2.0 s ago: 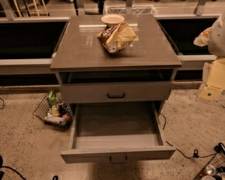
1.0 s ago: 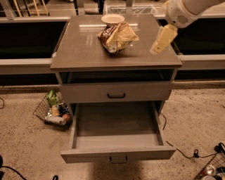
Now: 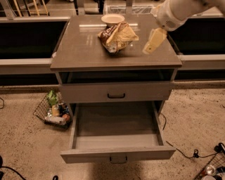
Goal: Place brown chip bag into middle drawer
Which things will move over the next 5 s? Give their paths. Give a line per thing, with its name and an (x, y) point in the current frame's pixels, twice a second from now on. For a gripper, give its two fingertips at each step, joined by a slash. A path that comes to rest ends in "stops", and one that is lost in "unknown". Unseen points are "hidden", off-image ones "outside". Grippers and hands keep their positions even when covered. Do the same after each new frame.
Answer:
brown chip bag: (117, 38) (117, 38) (117, 38) (117, 38) (117, 38) (117, 38) (115, 38) (114, 38) (115, 39) (116, 40) (113, 43)
robot gripper: (145, 52)/(152, 12) (137, 54)/(146, 14) (130, 55)/(141, 17) (125, 54)/(136, 17) (120, 52)/(131, 16) (117, 52)/(127, 16) (113, 47)/(121, 22) (111, 41)/(116, 28) (113, 39)/(117, 29) (116, 37)/(118, 31) (115, 39)/(117, 33)

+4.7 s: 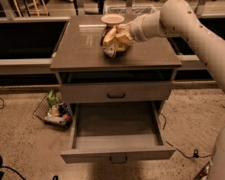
brown chip bag: (116, 40) (112, 44) (106, 52) (114, 52) (112, 54) (111, 77) (117, 107) (117, 108) (119, 111) (119, 114) (118, 117)
robot gripper: (116, 37)/(118, 31) (115, 40)/(117, 34) (113, 49)/(115, 42) (122, 48)/(124, 41) (120, 51)/(121, 43) (120, 71)/(121, 64) (123, 101)/(124, 93) (124, 102)/(124, 95) (125, 106)/(125, 99) (125, 109)/(125, 103) (123, 113)/(123, 107)

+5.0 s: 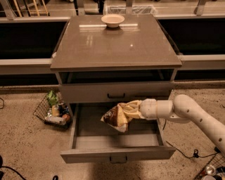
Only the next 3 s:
brown chip bag: (118, 117) (110, 116) (107, 117) (105, 120) (104, 123) (103, 124) (103, 126)
robot gripper: (123, 113)/(123, 107) (116, 113)/(116, 107) (112, 115)/(112, 110) (111, 118)/(111, 113) (110, 121)/(111, 113) (110, 125)/(110, 112) (109, 129)/(110, 110)

